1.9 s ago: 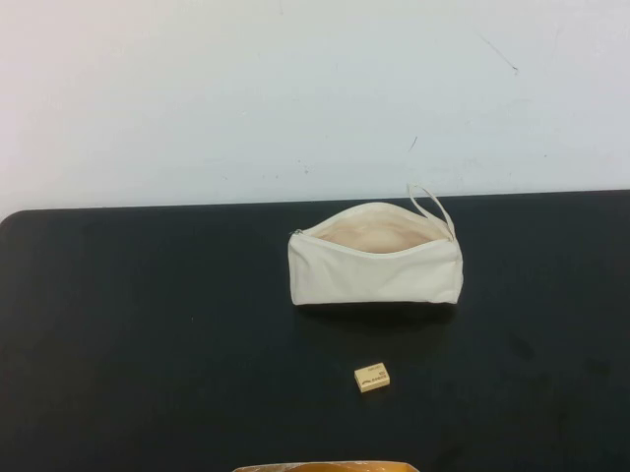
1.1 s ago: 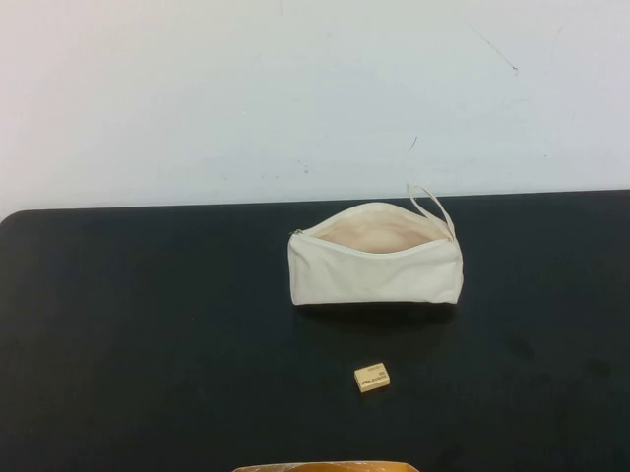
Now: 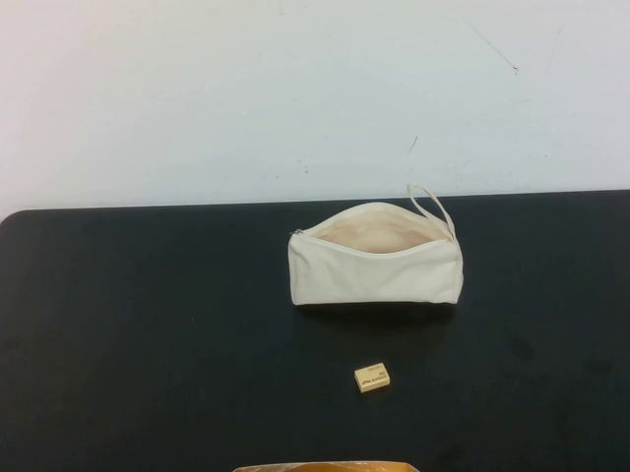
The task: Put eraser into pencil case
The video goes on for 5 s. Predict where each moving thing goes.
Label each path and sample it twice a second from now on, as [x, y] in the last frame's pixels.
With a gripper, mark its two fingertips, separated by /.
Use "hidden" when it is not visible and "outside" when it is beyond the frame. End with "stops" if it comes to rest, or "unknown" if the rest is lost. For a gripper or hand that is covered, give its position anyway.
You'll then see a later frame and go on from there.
robot's right gripper: outside outside outside outside [456, 350]/[456, 350] [344, 379]/[347, 374] [365, 378]/[410, 350] [353, 385]/[388, 367] [374, 392]/[396, 375] [351, 214]/[373, 197] [368, 227]/[401, 207]

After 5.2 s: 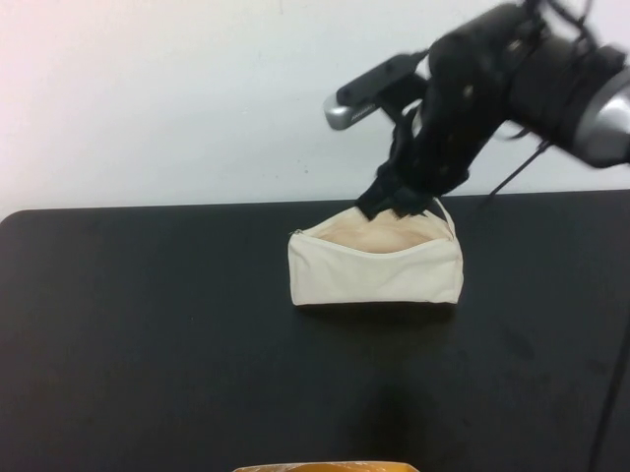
robot's right gripper: [396, 210]/[415, 197] [448, 138]/[449, 138] outside outside outside outside outside outside stops

